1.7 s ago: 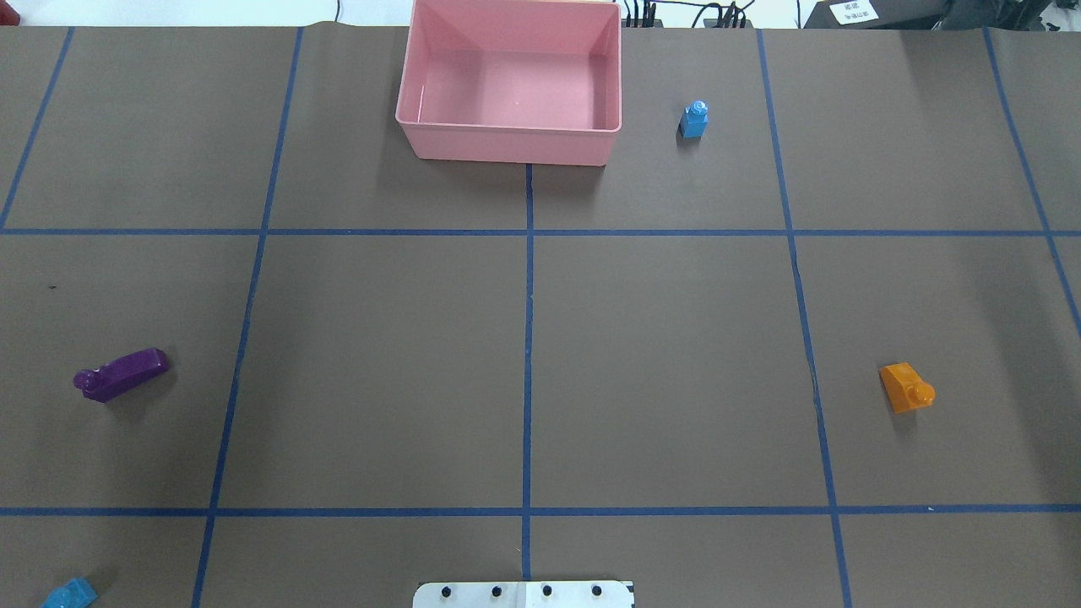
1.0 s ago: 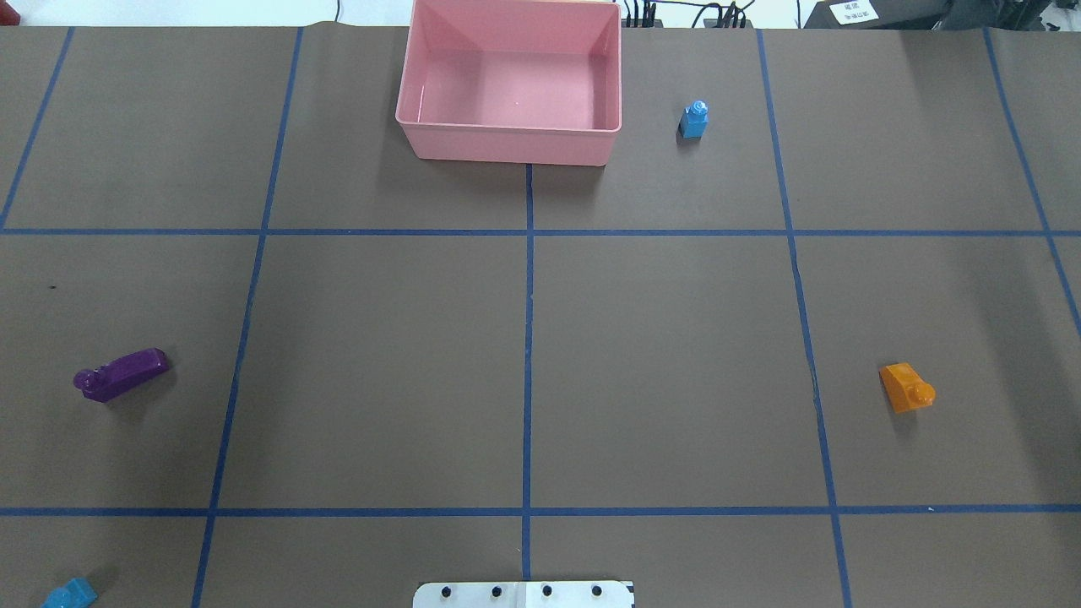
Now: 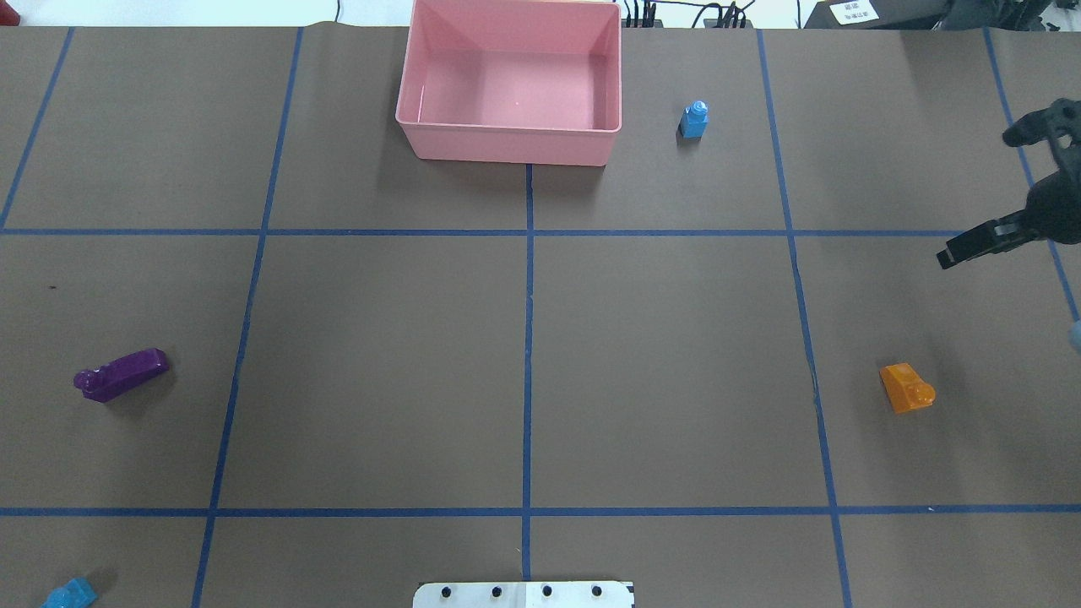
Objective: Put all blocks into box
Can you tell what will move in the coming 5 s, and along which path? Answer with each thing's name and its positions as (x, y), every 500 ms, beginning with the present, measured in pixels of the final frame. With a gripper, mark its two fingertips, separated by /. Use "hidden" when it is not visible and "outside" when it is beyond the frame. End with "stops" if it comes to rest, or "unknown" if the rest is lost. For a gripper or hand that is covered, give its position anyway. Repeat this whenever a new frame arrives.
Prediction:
orange block: (907, 387) (907, 387) (907, 387) (907, 386) (907, 383) (893, 286) (879, 188) (798, 117) (705, 67) (633, 39) (589, 21)
robot's left gripper: outside outside outside outside outside outside (15, 272)/(63, 308) (60, 326)/(98, 372) (71, 342)/(106, 389) (78, 342)/(110, 388) (93, 352)/(122, 397)
robot's right gripper: (948, 259)/(1005, 243) (859, 326)/(917, 313) (873, 379)/(930, 365) (879, 402)/(933, 389) (903, 395)/(924, 391) (932, 328)/(954, 326) (889, 209)/(910, 207) (808, 109)/(829, 105) (683, 93)/(706, 86) (613, 63)/(637, 56) (574, 24)/(598, 17)

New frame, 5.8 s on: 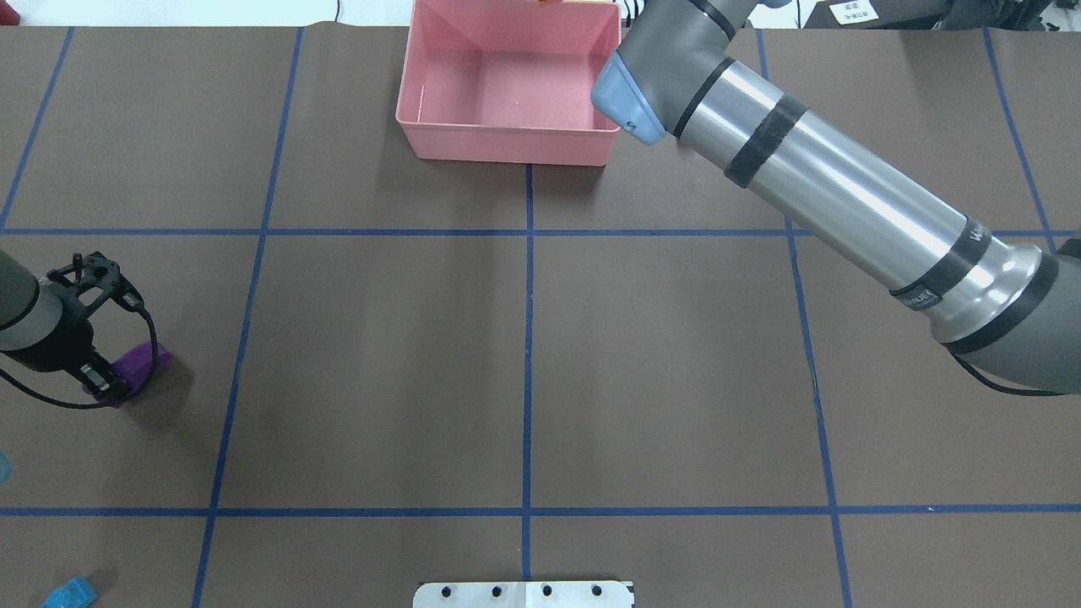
orange block: (547, 0) (540, 17) (534, 96) (523, 110) stops
purple block: (130, 373) (150, 371) (157, 347) (196, 233) (281, 121) (375, 51) (451, 16) (478, 17) (475, 30) (476, 41) (485, 91)
robot's left gripper: (110, 375)/(124, 391) (132, 382)/(147, 396) (140, 352)/(155, 365) (181, 248)/(200, 253) (268, 145)/(291, 142) (365, 50)/(388, 42) (445, 18)/(468, 10) (466, 20)/(489, 14) (459, 33)/(480, 27) (459, 37)/(481, 32) (447, 40)/(504, 27)
robot's right gripper: outside (530, 23)/(552, 17) (527, 63)/(559, 53) (541, 21)/(605, 12) (667, 17)/outside (750, 49)/(813, 25) (728, 72)/(784, 52) (697, 103)/(749, 88) (682, 117)/(733, 103) (667, 119)/(717, 105) (673, 125)/(719, 112)

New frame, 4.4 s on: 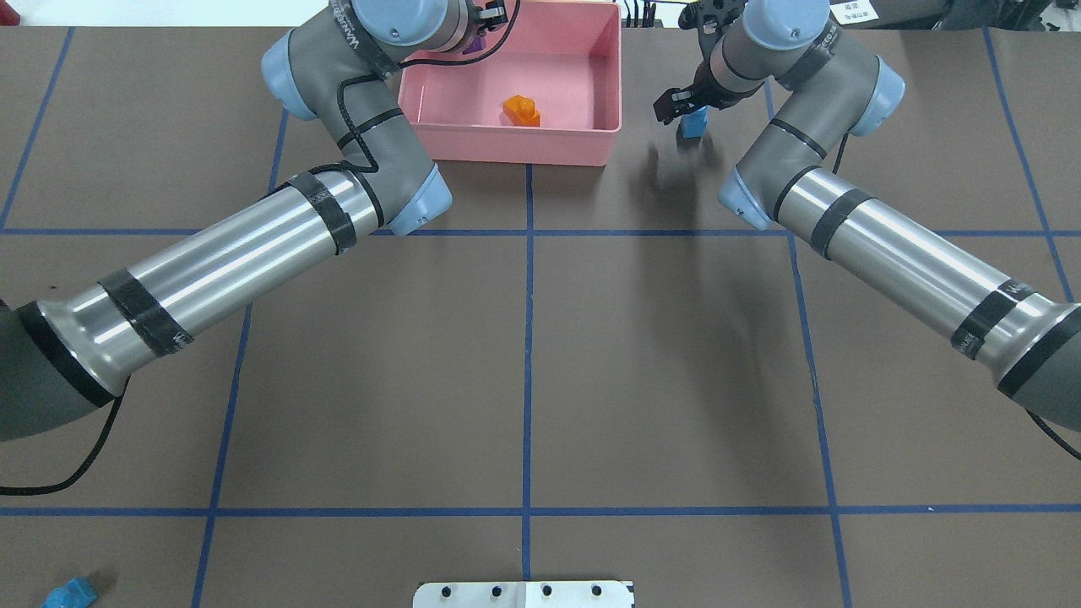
purple block: (475, 32) (483, 84) stops
small blue block: (694, 120) (694, 120) (696, 94) (698, 65) (700, 33) (691, 7) (623, 26) (569, 58) (568, 99) (568, 111) (568, 111)
robot's left gripper: (458, 36)/(480, 31) (448, 42)/(501, 30) (463, 26)/(525, 10) (400, 57)/(464, 40) (269, 141)/(339, 136) (123, 254)/(194, 266) (16, 321)/(83, 352) outside/(15, 410) outside (13, 532)/(66, 570) (4, 575)/outside
robot's right gripper: (668, 117)/(718, 103) (672, 125)/(720, 111) (681, 119)/(702, 114) (678, 92)/(698, 87) (691, 27)/(713, 24) outside (605, 26)/(627, 21) (553, 47)/(575, 43) (515, 29)/(572, 25) outside/(567, 4) outside/(627, 12)

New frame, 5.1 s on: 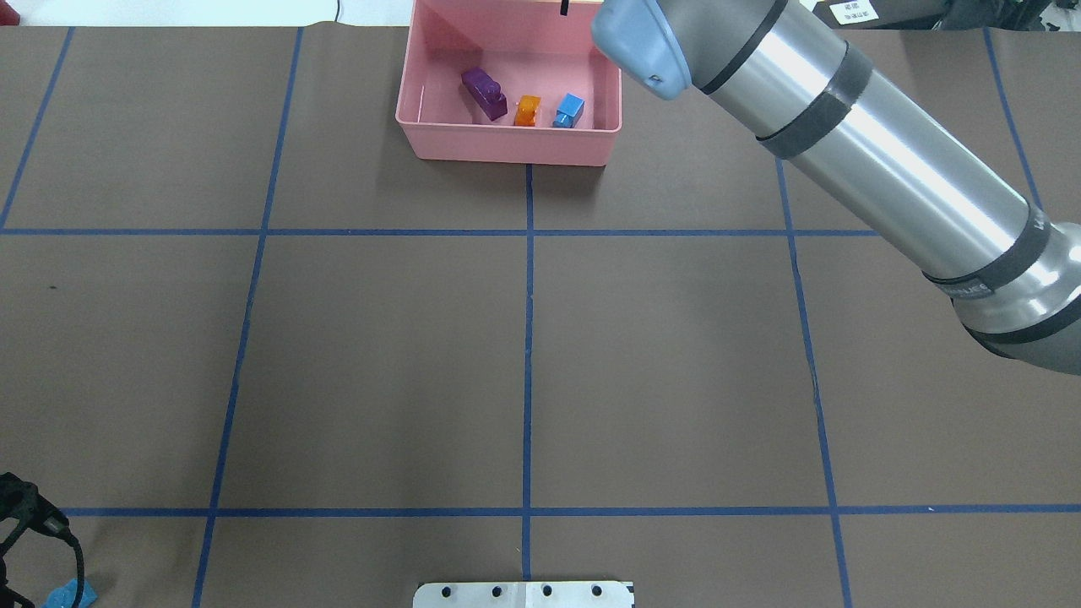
long blue block: (68, 598) (68, 598) (71, 600) (74, 602) (78, 604) (78, 584) (163, 477) (251, 366) (296, 296) (322, 248) (345, 203)
robot's left gripper: (2, 585)/outside outside outside outside outside (61, 606)/outside (142, 509)/(165, 515) (254, 349)/(281, 351) (297, 284)/(324, 284) (315, 244)/(342, 244) (331, 201)/(358, 200)
robot's right gripper: (566, 10)/(647, 23) (663, 63)/(750, 65) (743, 97)/(831, 93) (805, 101)/(894, 93) (900, 122)/(986, 106) (999, 221)/(1077, 198) (1071, 318)/outside outside outside outside outside

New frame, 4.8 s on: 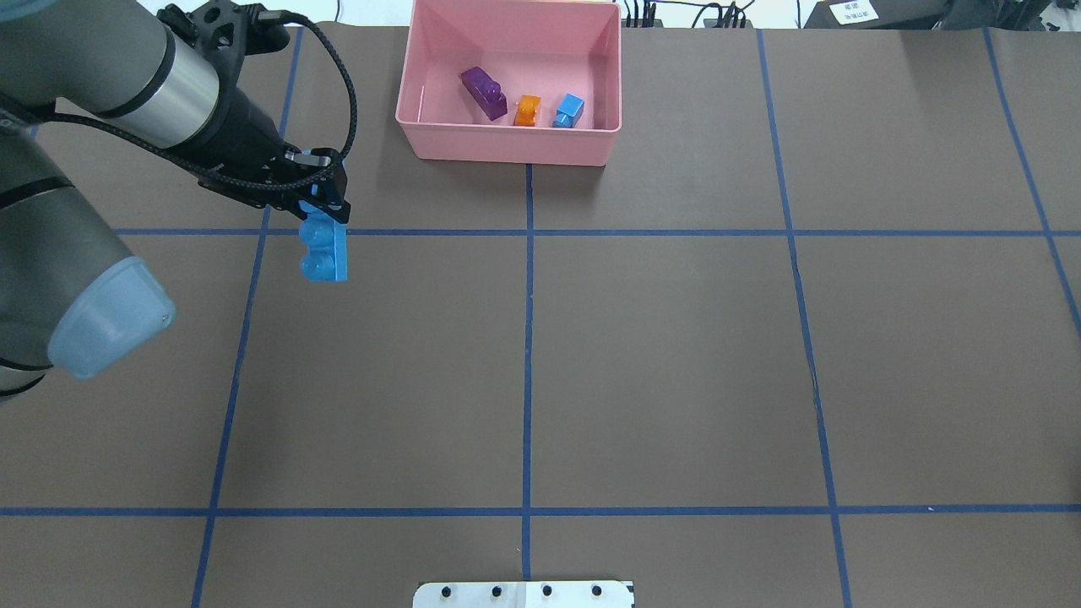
purple block: (485, 91) (485, 91) (485, 91) (485, 91) (485, 91) (501, 70) stops
long blue block: (324, 221) (388, 166) (455, 92) (462, 46) (448, 13) (467, 90) (480, 100) stops
green block: hidden hidden hidden hidden hidden hidden hidden (875, 5) (731, 19) (590, 40) (545, 85)
robot's left gripper: (319, 216)/(346, 216) (376, 160)/(404, 157) (447, 86)/(475, 82) (452, 4)/outside outside (439, 18)/(492, 12) outside outside outside outside (121, 26)/(189, 34)
robot's right gripper: outside outside outside outside outside outside outside outside outside (577, 16)/(601, 17) (541, 38)/(565, 40)

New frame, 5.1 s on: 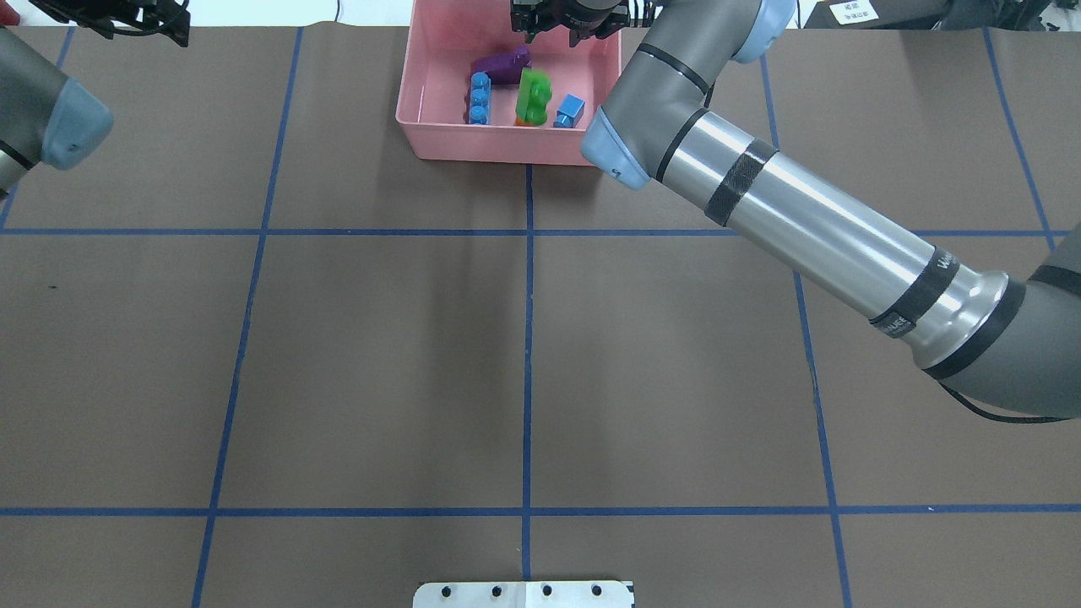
green block: (534, 96) (544, 117) stops
robot's left gripper: (115, 32)/(184, 41) (92, 53)/(161, 64) (1, 121)/(78, 138) outside outside outside outside outside outside stops
robot's right gripper: (534, 36)/(568, 38) (532, 6)/(597, 14) (632, 21)/(701, 15) (850, 96)/(918, 69) (1006, 140)/(1071, 117) (1079, 185)/outside outside outside outside outside outside

